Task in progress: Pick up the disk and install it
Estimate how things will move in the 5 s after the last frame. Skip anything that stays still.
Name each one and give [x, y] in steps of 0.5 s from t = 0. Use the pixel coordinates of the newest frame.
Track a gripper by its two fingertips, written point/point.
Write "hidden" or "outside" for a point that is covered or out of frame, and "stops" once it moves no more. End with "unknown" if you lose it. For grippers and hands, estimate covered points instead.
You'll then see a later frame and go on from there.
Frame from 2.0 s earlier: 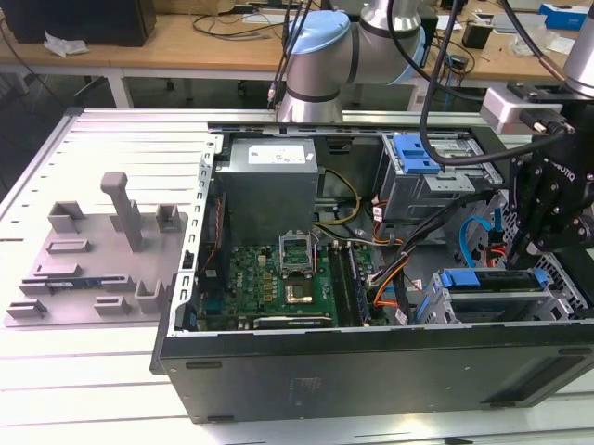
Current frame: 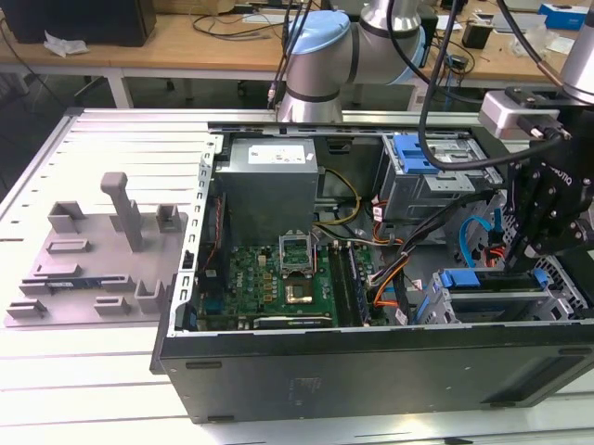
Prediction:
gripper: [517, 263]/[520, 268] [516, 264]/[519, 269] [516, 265]/[519, 270] [515, 266]/[518, 271] [514, 268]/[517, 273] [512, 270]/[515, 275] [510, 268]/[516, 278] [513, 260]/[523, 274] [526, 243]/[536, 257] [542, 233]/[543, 234] [543, 233]/[543, 234]

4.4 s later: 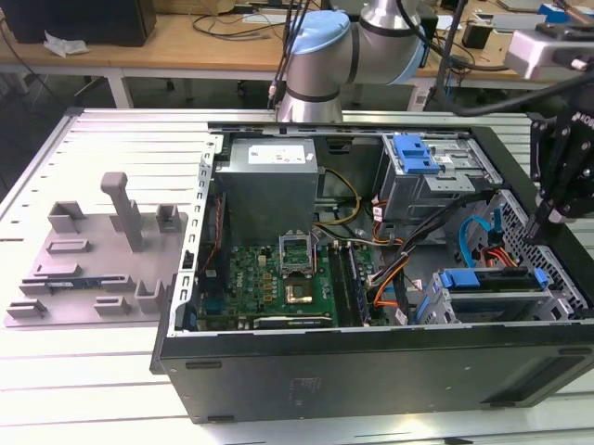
gripper: [541, 233]/[543, 235] [543, 233]/[543, 234] [543, 234]/[543, 234] [543, 234]/[543, 234] [543, 234]/[544, 235] [544, 234]/[544, 235] [541, 227]/[541, 227] [531, 218]/[532, 220] [523, 216]/[535, 229] [507, 220]/[519, 235] [498, 224]/[509, 239]

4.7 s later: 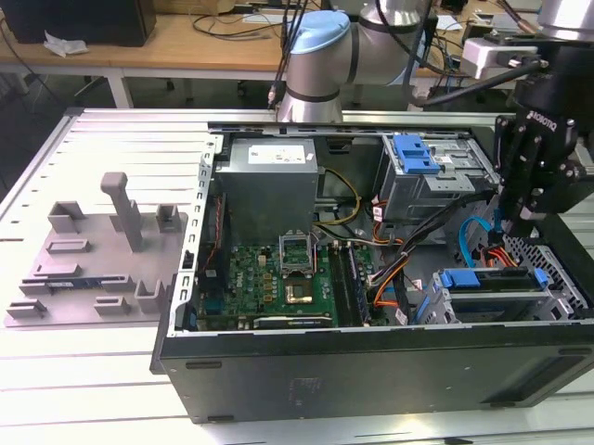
gripper: [501, 222]/[513, 237] [497, 225]/[508, 240] [491, 227]/[502, 242] [490, 228]/[497, 238] [490, 229]/[497, 240] [492, 232]/[494, 236] [491, 232]/[494, 235] [490, 230]/[493, 235] [487, 225]/[496, 242] [490, 223]/[499, 240] [496, 221]/[506, 238]

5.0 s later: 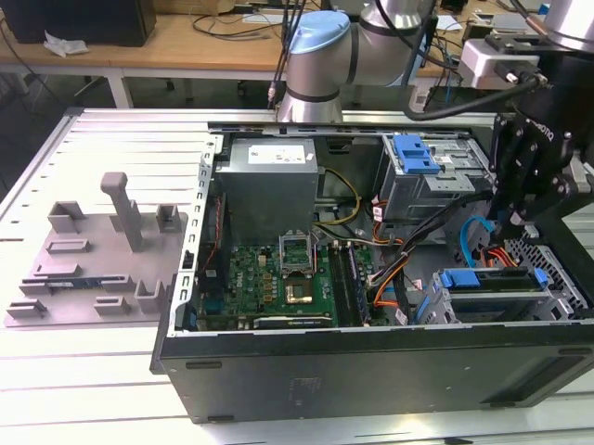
gripper: [496, 221]/[506, 238] [495, 225]/[505, 242] [495, 226]/[505, 243] [493, 228]/[502, 245] [493, 228]/[502, 245] [493, 225]/[502, 242] [492, 225]/[502, 241] [493, 227]/[503, 242] [496, 233]/[498, 237] [494, 229]/[501, 241] [501, 220]/[509, 232]

